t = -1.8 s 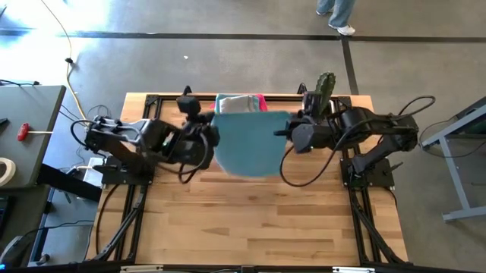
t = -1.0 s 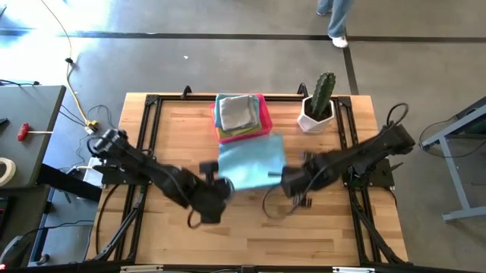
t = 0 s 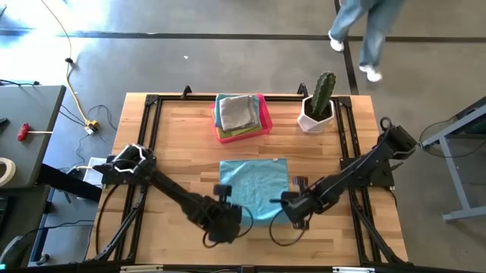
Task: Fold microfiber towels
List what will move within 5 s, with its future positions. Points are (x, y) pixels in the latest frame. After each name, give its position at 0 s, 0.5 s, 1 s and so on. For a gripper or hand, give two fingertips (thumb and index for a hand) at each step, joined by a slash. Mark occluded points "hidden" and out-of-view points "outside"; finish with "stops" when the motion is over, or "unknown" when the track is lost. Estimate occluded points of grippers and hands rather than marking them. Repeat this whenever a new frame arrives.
light blue microfiber towel: (254, 191) (254, 186) (254, 183) (254, 181) (254, 180) (254, 180) (254, 180) (254, 180) (253, 184) (248, 192) (248, 192)
robot's left gripper: (229, 213)/(229, 213) (230, 179)/(230, 179) (228, 166)/(228, 166) (228, 162)/(228, 162) (229, 161)/(229, 161) (225, 158)/(226, 162) (226, 180)/(224, 185) (225, 181)/(225, 184) (222, 189)/(222, 193) (217, 203)/(218, 206) (215, 207)/(216, 210)
robot's right gripper: (290, 207)/(290, 207) (289, 177)/(289, 177) (282, 166)/(282, 166) (283, 164)/(283, 162) (281, 170)/(282, 162) (281, 175)/(282, 168) (302, 175)/(304, 168) (290, 176)/(293, 169) (284, 183)/(289, 178) (285, 188)/(289, 182) (280, 181)/(283, 176)

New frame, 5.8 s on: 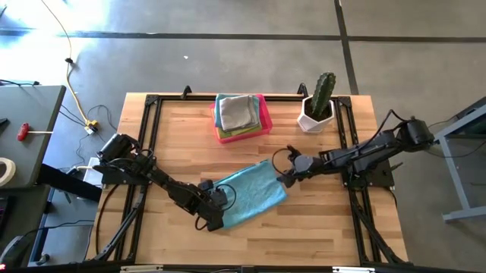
light blue microfiber towel: (248, 193) (248, 193) (248, 194) (248, 194) (256, 195) (267, 190) (261, 192) (256, 194) stops
robot's left gripper: (219, 206)/(220, 208) (220, 206)/(220, 208) (220, 206)/(221, 208) (220, 207)/(220, 209) (218, 214)/(218, 216) (216, 219)/(216, 221) (215, 218)/(215, 221) (214, 216)/(213, 219) (211, 219)/(211, 221) stops
robot's right gripper: (277, 180)/(283, 176) (274, 180)/(282, 176) (267, 185)/(274, 179) (271, 185)/(273, 183) (281, 182)/(281, 182) (285, 171)/(285, 171) (266, 184)/(266, 184) (251, 193)/(251, 193) (244, 196)/(247, 191) (258, 186)/(260, 178) (269, 196)/(270, 190)

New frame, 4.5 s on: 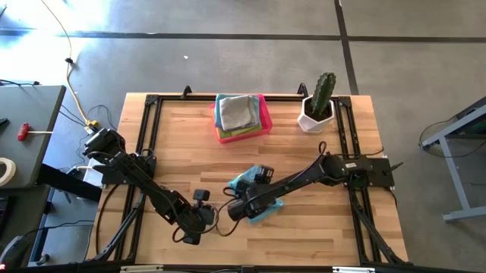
robot's left gripper: (210, 219)/(210, 221) (210, 219)/(210, 221) (214, 219)/(213, 221) (221, 219)/(221, 222) (230, 212)/(229, 217) (230, 211)/(229, 219) (229, 212)/(229, 219) (229, 215)/(227, 222) (243, 209)/(241, 216) (249, 199)/(248, 207) (245, 202)/(244, 210)
robot's right gripper: (258, 186)/(260, 178) (269, 196)/(270, 190) (253, 216)/(253, 209) (268, 207)/(269, 201) (260, 221)/(259, 210) (256, 226)/(254, 213) (252, 221)/(252, 211) (253, 213)/(253, 212) (252, 208)/(252, 208) (250, 205)/(250, 205) (254, 186)/(254, 186)

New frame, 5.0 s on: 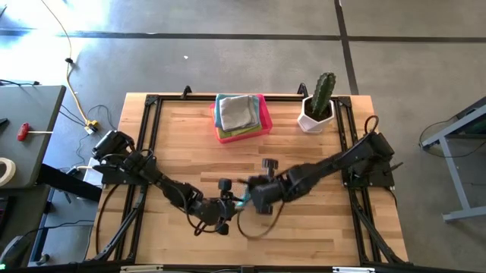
light blue microfiber towel: (257, 194) (240, 167) (223, 139) (214, 116) (231, 115) (237, 114) stops
robot's left gripper: (245, 202)/(244, 210) (232, 205)/(232, 213) (226, 207)/(227, 214) (224, 206)/(225, 213) (219, 207)/(220, 214) (217, 206)/(218, 213) (217, 206)/(218, 213) (221, 203)/(221, 210) (212, 181)/(213, 188) (199, 166)/(200, 174) (189, 156)/(190, 164)
robot's right gripper: (254, 186)/(254, 186) (245, 141)/(245, 141) (220, 105)/(220, 105) (208, 105)/(208, 105) (242, 101)/(242, 101) (248, 97)/(248, 97) (247, 99)/(251, 97) (251, 96)/(256, 90) (277, 116)/(281, 109) (298, 140)/(302, 134) (301, 152)/(303, 145)

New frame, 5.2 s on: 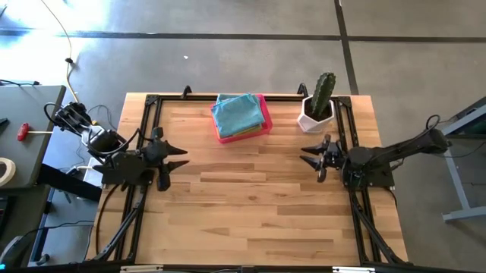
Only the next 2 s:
hand on the left: outside (1, 262)/(17, 253) (3, 250)/(20, 253) (6, 244)/(21, 247) (6, 245)/(20, 248)
robot's left gripper: (188, 154)/(190, 162) (191, 160)/(193, 166) (212, 172)/(212, 174) (214, 145)/(214, 146) (203, 133)/(203, 133)
robot's right gripper: (299, 156)/(301, 149) (298, 164)/(299, 158) stops

